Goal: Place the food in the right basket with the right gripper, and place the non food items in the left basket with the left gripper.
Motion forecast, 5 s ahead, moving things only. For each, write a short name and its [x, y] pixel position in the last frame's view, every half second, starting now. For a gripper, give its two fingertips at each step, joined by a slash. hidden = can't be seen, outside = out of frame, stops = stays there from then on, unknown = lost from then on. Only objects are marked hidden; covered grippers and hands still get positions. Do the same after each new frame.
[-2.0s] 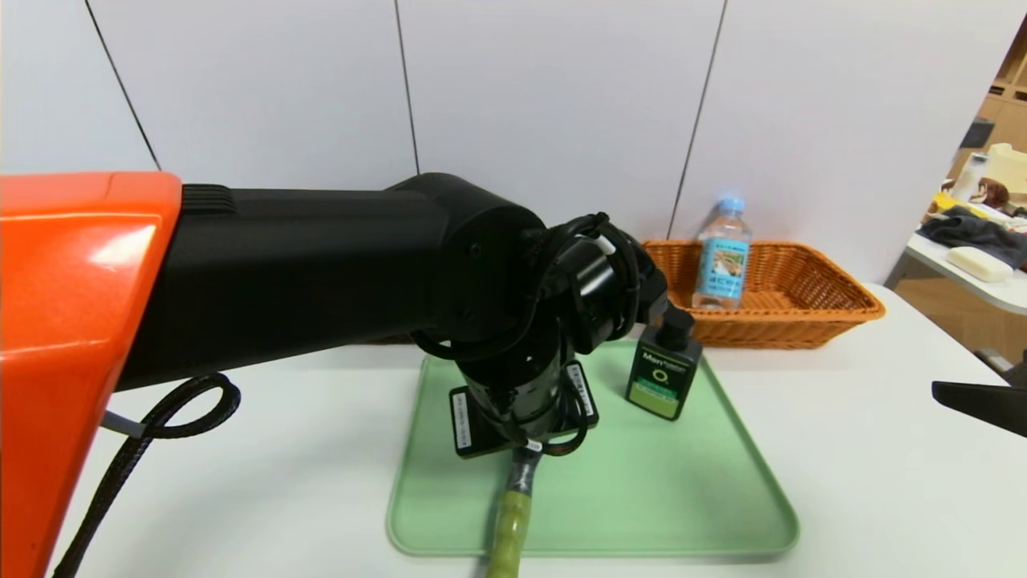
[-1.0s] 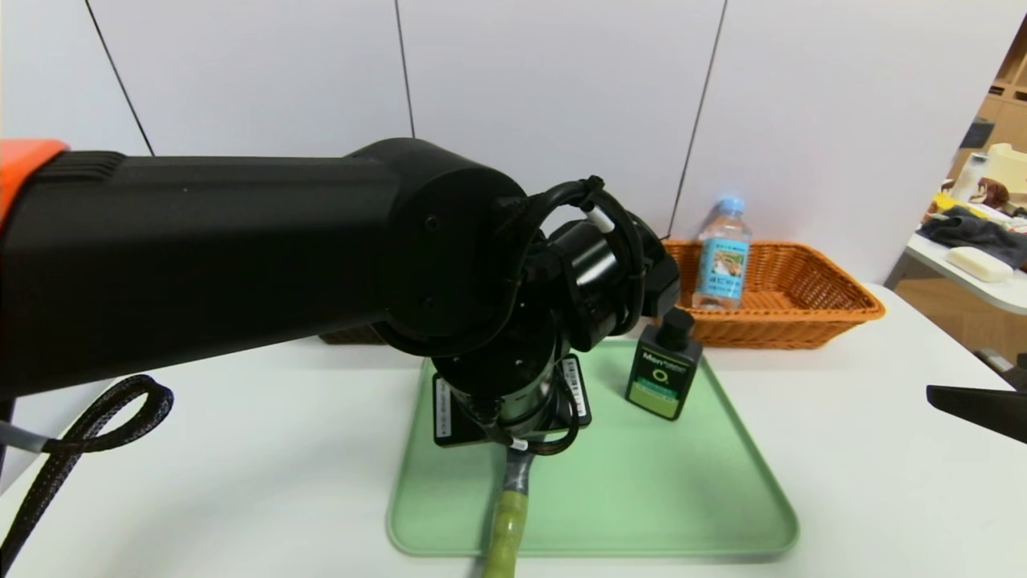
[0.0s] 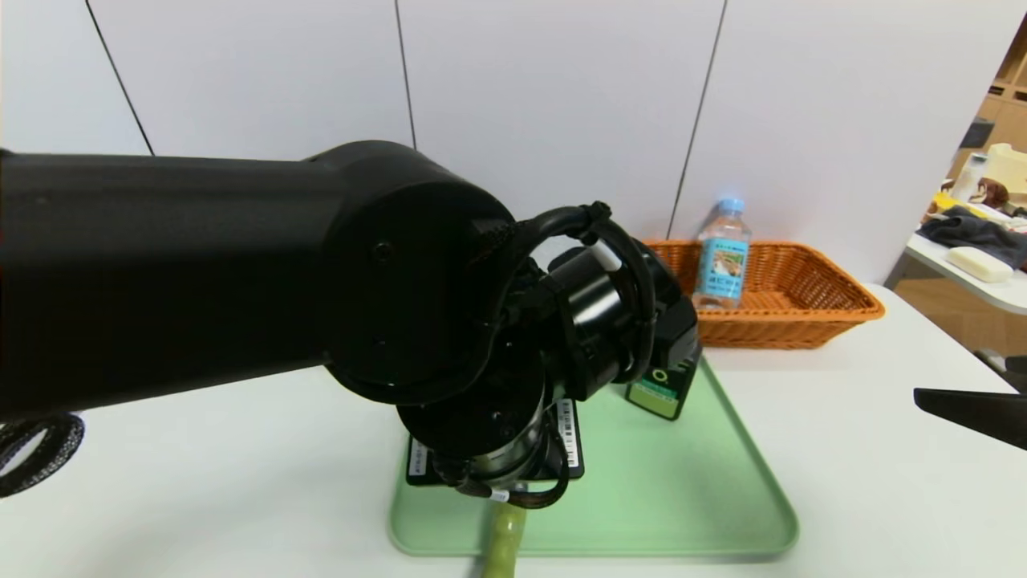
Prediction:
robot's left gripper: [460, 454]/[550, 451] [471, 461]/[571, 462] [492, 461]/[591, 461] [484, 458]/[580, 460] [481, 464]/[573, 468] [475, 459]/[564, 464] [474, 455]/[566, 467] [479, 450]/[568, 466] [461, 452]/[548, 480] [453, 448]/[541, 477] [456, 454]/[544, 484]
robot's right gripper: [926, 382]/[1022, 354] [930, 381]/[1025, 353] [936, 380]/outside [963, 370]/outside [965, 362]/outside [953, 369]/outside [944, 372]/outside [946, 372]/outside [944, 379]/outside [944, 387]/outside [944, 387]/outside

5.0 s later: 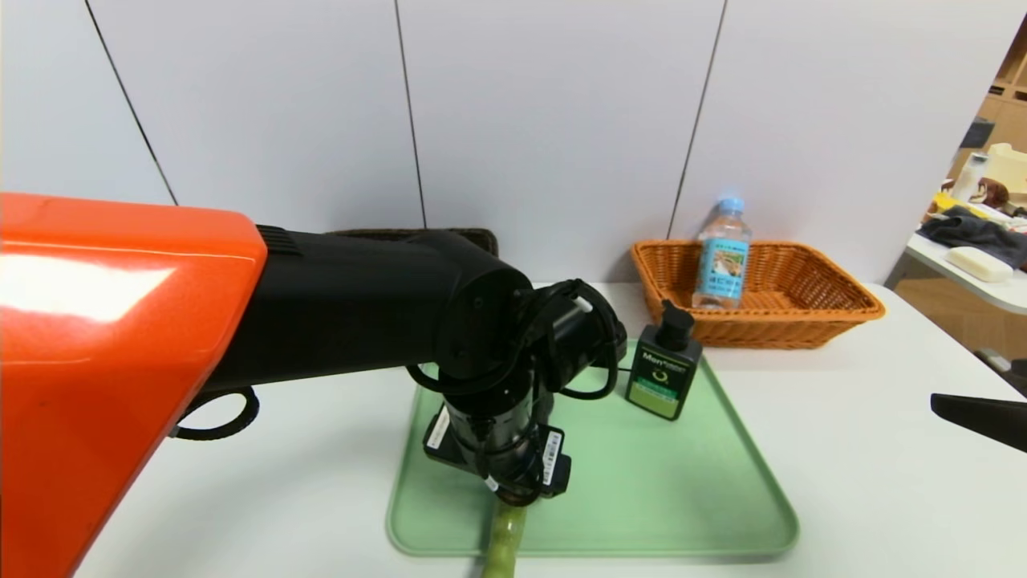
green-handled brush: [515, 480] [515, 480] [515, 480] [515, 480] [508, 484] [502, 487] [490, 482] [475, 469] [476, 450] [477, 433] [473, 400]
robot's left gripper: [456, 454]/[544, 484] [462, 465]/[552, 497] [457, 470]/[546, 502] [460, 469]/[549, 499] [482, 480]/[523, 493] [494, 485]/[510, 489] [494, 477]/[510, 481] [491, 449]/[508, 452] [500, 429]/[517, 431] [503, 414]/[520, 415] [504, 380]/[522, 380]
robot's right gripper: [944, 387]/outside [947, 386]/outside [952, 387]/outside [952, 388]/outside [949, 394]/outside [957, 392]/outside [959, 393]/outside [960, 396]/outside [962, 397]/outside [959, 404]/outside [958, 407]/outside

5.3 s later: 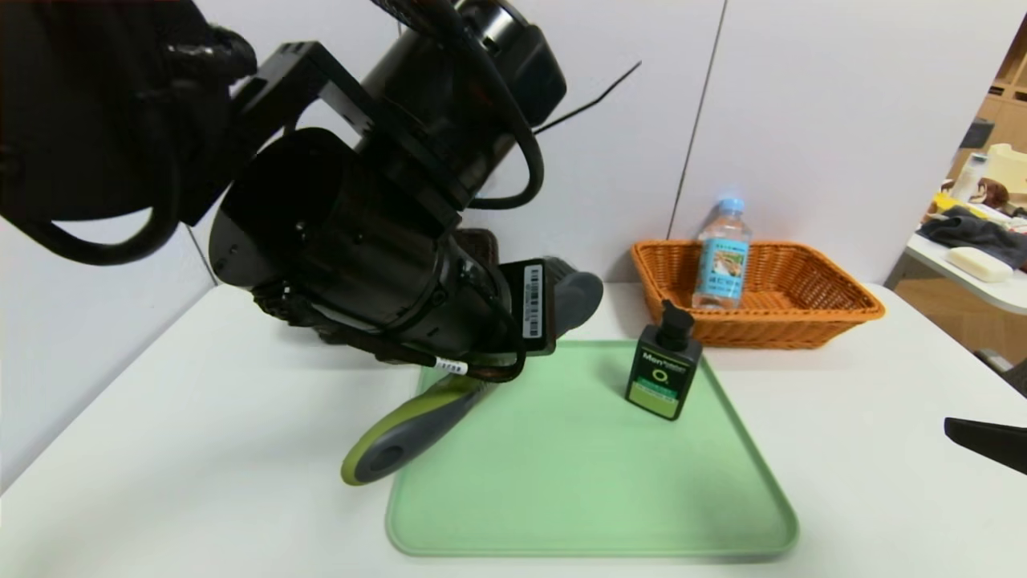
green-handled brush: [472, 372] [441, 322] [410, 295] [380, 280] [370, 270] [378, 265] [382, 251] [387, 272] [405, 288] stops
robot's left gripper: [506, 346]/[524, 345] [476, 299]/[493, 296] [419, 265]/[433, 261] [379, 258]/[391, 252] [365, 272]/[375, 266] [373, 261]/[382, 254] [382, 236]/[392, 229] [365, 249]/[396, 225] [347, 256]/[396, 218] [387, 272]/[456, 239] [403, 258]/[496, 240]
robot's right gripper: [958, 411]/outside [961, 411]/outside [959, 414]/outside [959, 422]/outside [960, 445]/outside [957, 454]/outside [947, 463]/outside [946, 467]/outside [948, 475]/outside [954, 463]/outside [961, 462]/outside

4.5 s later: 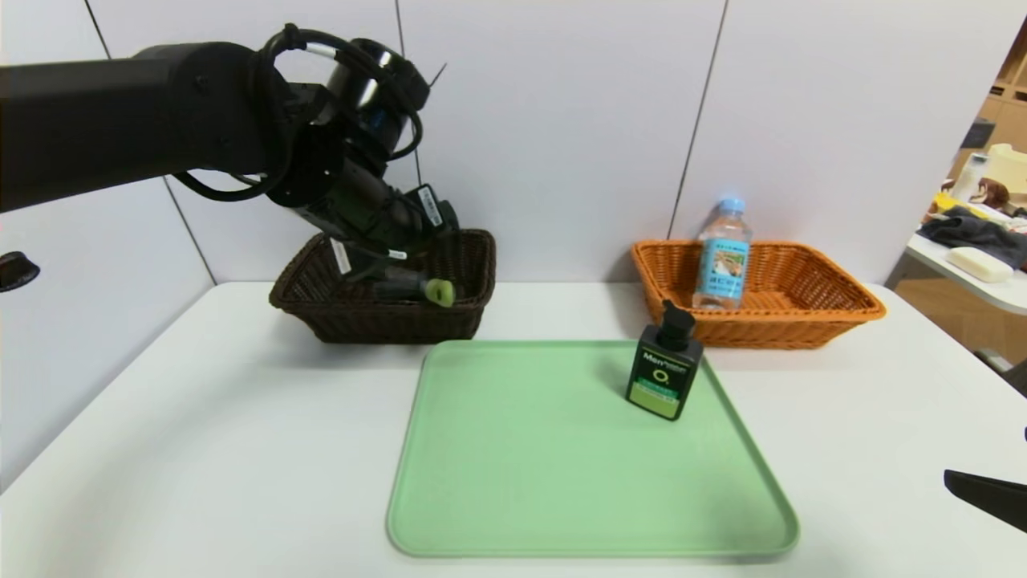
green-handled brush: [409, 287] [409, 287] [409, 287] [409, 287] [409, 287] [409, 287] hidden hidden hidden hidden [432, 286]
robot's left gripper: [389, 274]/[460, 241] [403, 256]/[497, 240] [436, 284]/[537, 287] [457, 302]/[552, 308] [481, 315]/[572, 324] [514, 334]/[602, 346] [540, 346]/[609, 370] [563, 316]/[620, 338] [577, 332]/[633, 357] [600, 326]/[659, 352] [635, 313]/[692, 345]
robot's right gripper: [954, 462]/outside [962, 462]/outside [1022, 398]/outside outside [1019, 389]/outside [1008, 376]/outside [1000, 376]/outside [998, 376]/outside [982, 387]/outside [975, 397]/outside [974, 400]/outside

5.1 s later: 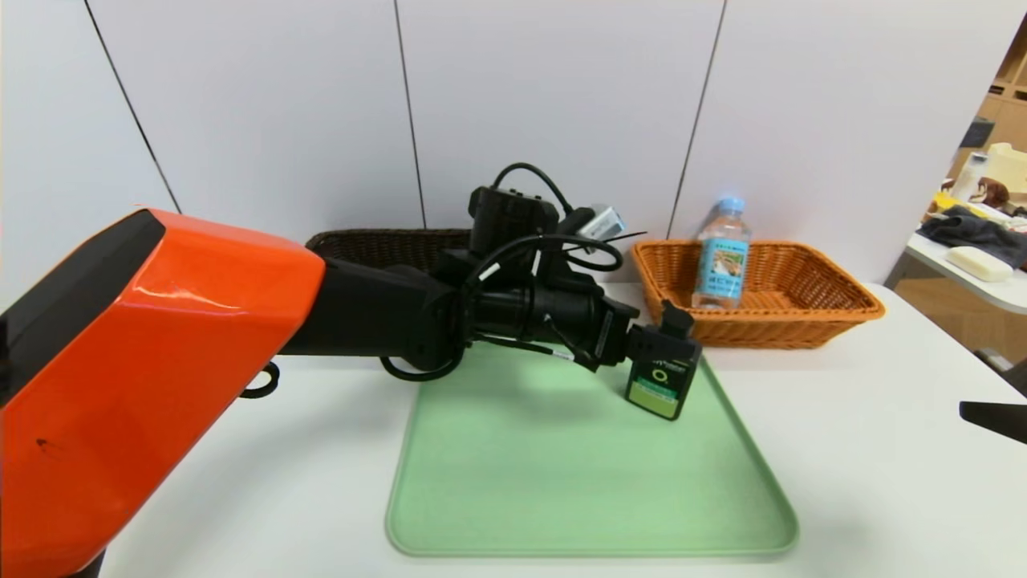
robot's left gripper: [635, 314]/[691, 346] [634, 319]/[689, 351] [631, 325]/[683, 358] [633, 329]/[682, 362] [637, 331]/[685, 365] [650, 328]/[700, 360] [655, 336]/[707, 367] [665, 344]/[718, 376] [663, 349]/[718, 380] [666, 359]/[724, 390] [670, 350]/[728, 381]
robot's right gripper: [973, 401]/outside [970, 408]/outside [967, 408]/outside [963, 415]/outside [959, 419]/outside [952, 423]/outside [940, 404]/outside stops

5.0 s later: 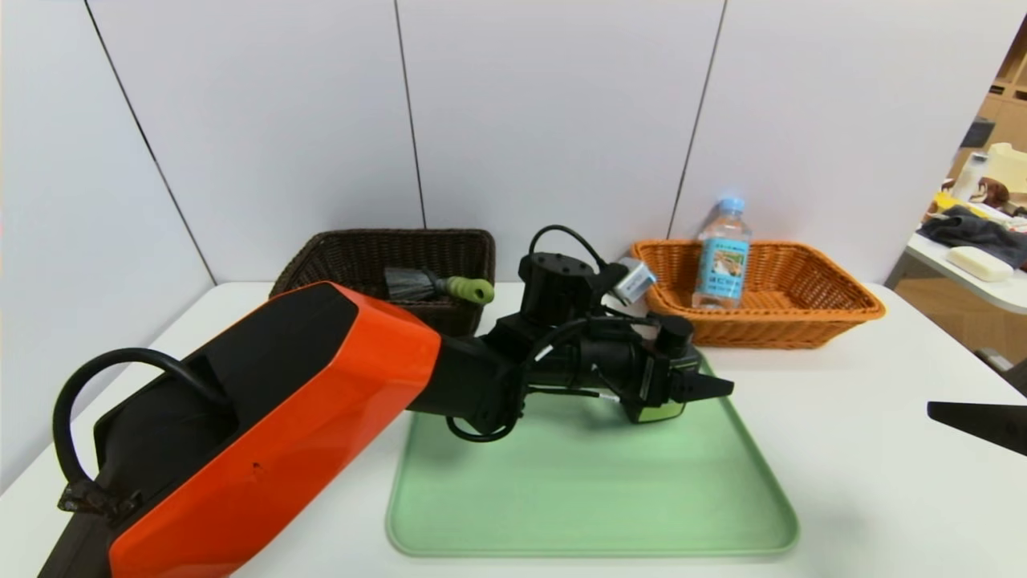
black pump bottle with green label: [664, 372] [664, 372] [666, 377] [667, 380] [657, 346] [618, 288] [544, 238] [469, 213] [420, 192] [394, 214] [380, 234]
robot's left gripper: [670, 350]/[728, 381] [663, 366]/[719, 398] [672, 373]/[706, 392] [677, 377]/[696, 388] [679, 352]/[700, 361] [621, 288]/[647, 292] [538, 242]/[564, 239] [464, 217]/[487, 207] [418, 204]/[438, 187] [387, 218]/[404, 199] [372, 244]/[388, 227]
robot's right gripper: [941, 400]/outside [939, 400]/outside [939, 400]/outside [941, 401]/outside [943, 411]/outside [952, 421]/outside [948, 414]/outside [940, 414]/outside stops

